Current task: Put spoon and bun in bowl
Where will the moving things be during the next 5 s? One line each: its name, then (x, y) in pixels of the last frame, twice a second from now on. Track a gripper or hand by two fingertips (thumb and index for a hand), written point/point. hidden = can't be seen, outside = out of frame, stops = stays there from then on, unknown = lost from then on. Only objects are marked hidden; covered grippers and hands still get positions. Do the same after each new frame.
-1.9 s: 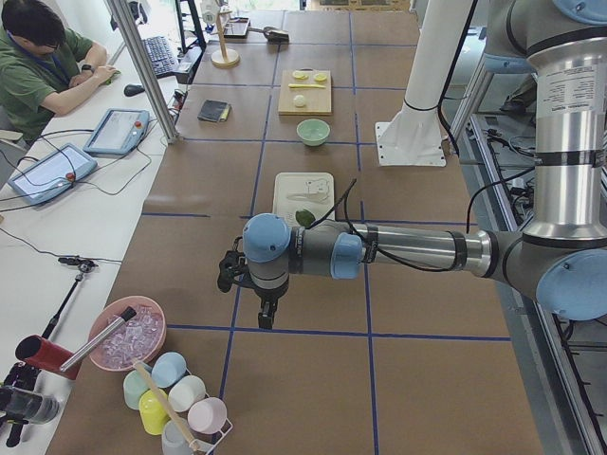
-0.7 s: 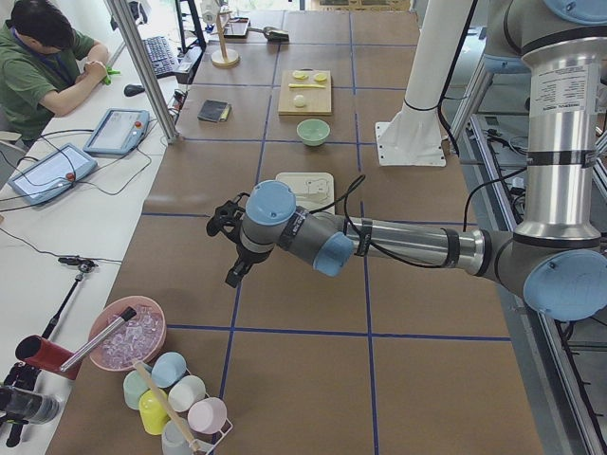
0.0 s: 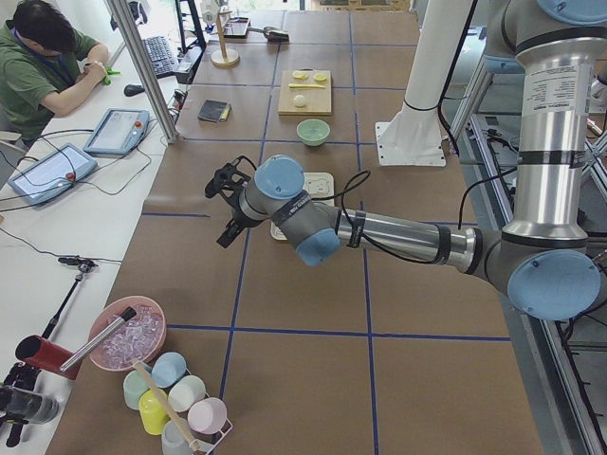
white spoon: (307, 196) hidden (307, 196) (307, 196) (307, 196) (307, 196) (307, 193) (307, 178) (308, 164) (309, 149) (310, 135)
left gripper: (221, 246)/(225, 243) (241, 216)/(244, 213) (264, 206)/(267, 203) (280, 202)/(282, 200) (292, 200)/(294, 197) (295, 200)/(297, 197) (297, 197)/(299, 194) (296, 182)/(298, 179) (296, 168)/(298, 165) (300, 153)/(302, 150) (303, 138)/(307, 136)

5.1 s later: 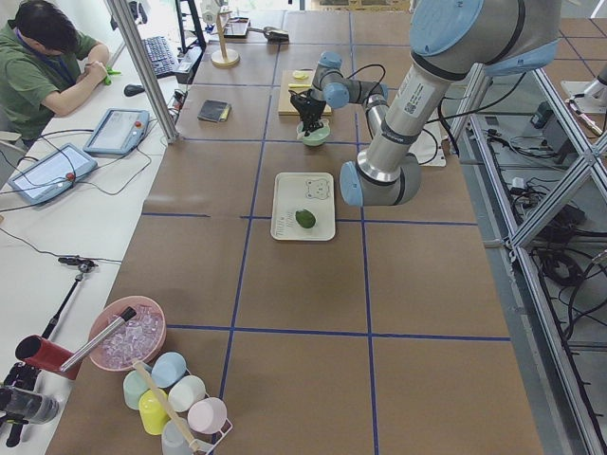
left gripper: (303, 136)/(307, 134) (285, 143)/(289, 141) (267, 151)/(270, 148) (249, 158)/(252, 155) (255, 231)/(257, 227) (262, 305)/(264, 300) (266, 342)/(267, 336) stops
right gripper: outside outside outside outside outside (285, 47)/(286, 44) (289, 58)/(291, 54) (297, 78)/(299, 74) (304, 98)/(306, 93) stops

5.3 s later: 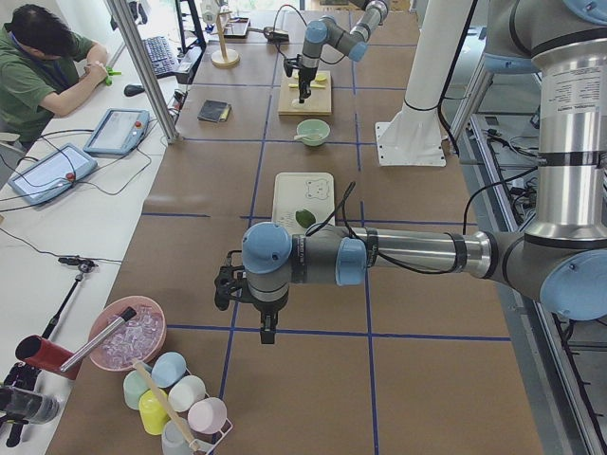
round white bun: (300, 100) (304, 110) (308, 119) (312, 128) stops
left gripper: (267, 343)/(267, 337) (267, 343)/(267, 337) (267, 342)/(267, 336) (267, 341)/(267, 336) (266, 340)/(267, 334) (265, 337)/(266, 332) (265, 334)/(266, 329) stops
right gripper: (302, 103)/(303, 99) (301, 107)/(303, 102) (301, 111)/(303, 106) (301, 115)/(303, 110) (282, 65)/(285, 61) (270, 31)/(272, 27) outside outside outside outside outside

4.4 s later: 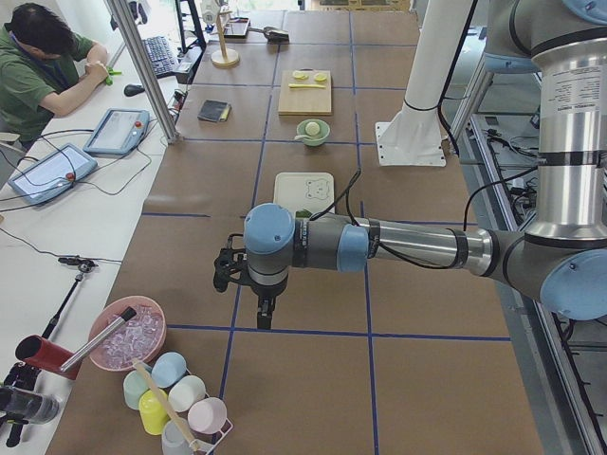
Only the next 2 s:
hand on the left: (99, 64)/(105, 68) (95, 71)/(101, 77) (91, 77)/(97, 84) (91, 68)/(97, 73) (90, 61)/(97, 64)

